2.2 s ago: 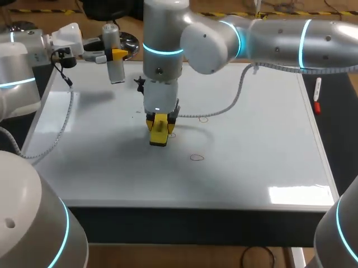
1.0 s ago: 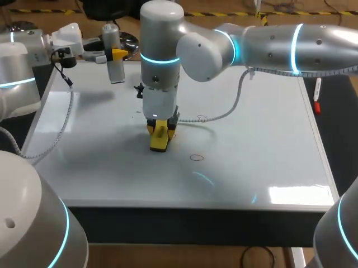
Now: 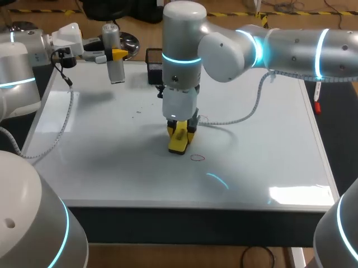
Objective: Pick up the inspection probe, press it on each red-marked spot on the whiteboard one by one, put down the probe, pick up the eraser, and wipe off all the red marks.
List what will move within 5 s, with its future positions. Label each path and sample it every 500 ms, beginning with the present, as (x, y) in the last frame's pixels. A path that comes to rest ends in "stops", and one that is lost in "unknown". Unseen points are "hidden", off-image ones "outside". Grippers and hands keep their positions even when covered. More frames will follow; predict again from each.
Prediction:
yellow whiteboard eraser: (180, 137) (194, 121) (209, 105) (223, 89) (253, 78) (266, 73) (272, 74) stops
grey cylindrical inspection probe: (114, 54) (114, 54) (114, 54) (114, 54) (114, 54) (114, 54) (114, 54) (114, 54) (122, 55) (152, 69) (181, 83)
robot's left gripper: (121, 45) (121, 45) (121, 45) (121, 45) (121, 45) (121, 45) (121, 45) (120, 45) (130, 47) (164, 61) (193, 78)
robot's right gripper: (182, 137) (183, 128) (189, 113) (225, 88) (257, 78) (271, 72) (274, 74) stops

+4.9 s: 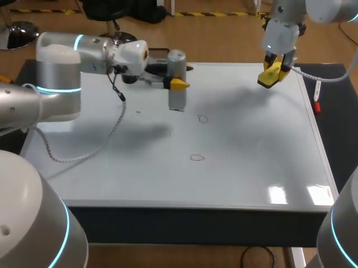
grey cylindrical inspection probe: (177, 81) (199, 91) (203, 94) (203, 95) (204, 95) (204, 93) (189, 81) (158, 71) (125, 66) (112, 65) (111, 65)
robot's left gripper: (187, 75) (211, 86) (214, 88) (213, 90) (213, 90) (214, 89) (200, 74) (165, 63) (131, 58) (118, 58) (118, 58)

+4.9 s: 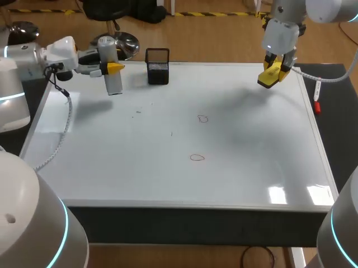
yellow whiteboard eraser: (272, 74) (263, 75) (238, 87) (216, 103) (203, 113) (193, 121) (195, 125) (199, 125) (209, 127) (215, 125) (219, 115)
robot's right gripper: (275, 75) (267, 75) (240, 86) (219, 102) (202, 116) (194, 121) (196, 125) (200, 125) (210, 128) (219, 128) (222, 111)

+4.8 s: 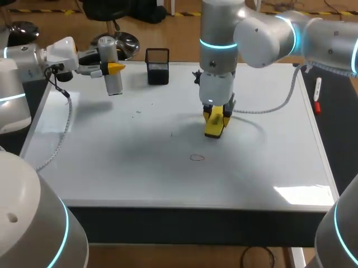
yellow whiteboard eraser: (215, 122) (225, 106) (235, 93) (245, 81) (252, 73) stops
grey cylindrical inspection probe: (111, 66) (111, 66) (111, 66) (111, 66) (111, 66) (111, 66) (112, 66) (120, 69) (138, 81) (160, 98) (182, 116)
robot's left gripper: (118, 58) (118, 58) (118, 58) (118, 58) (118, 58) (118, 58) (118, 58) (127, 60) (149, 78) (171, 100) (198, 115)
robot's right gripper: (218, 122) (228, 105) (239, 95) (250, 75) (255, 71) stops

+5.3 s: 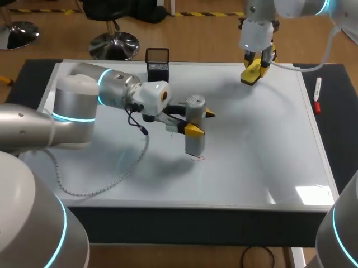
yellow whiteboard eraser: (254, 71) (254, 71) (254, 71) (254, 71) (254, 71) (254, 71) (254, 71) (254, 71) (254, 71) (246, 77) (232, 86)
grey cylindrical inspection probe: (195, 126) (200, 131) (199, 133) (197, 132) (184, 108) (160, 88) (140, 74) (134, 72) (127, 71) stops
robot's left gripper: (206, 121) (210, 127) (209, 129) (207, 127) (194, 103) (168, 80) (145, 66) (133, 62) stops
robot's right gripper: (256, 71) (256, 71) (256, 71) (256, 71) (256, 71) (256, 71) (256, 71) (256, 71) (256, 71) (256, 71) (239, 76)

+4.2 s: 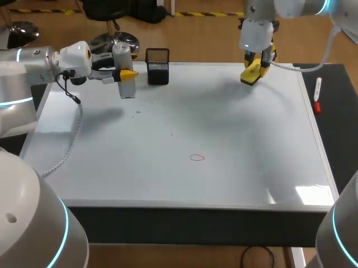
yellow whiteboard eraser: (254, 71) (240, 81) (226, 90) (212, 101) (200, 117) (187, 132) (182, 142) (183, 147) (183, 152) (191, 155) (199, 158)
robot's right gripper: (256, 71) (250, 73) (231, 82) (212, 103) (193, 123) (186, 137) (185, 137) (184, 140) (186, 151) (189, 153) (197, 156)

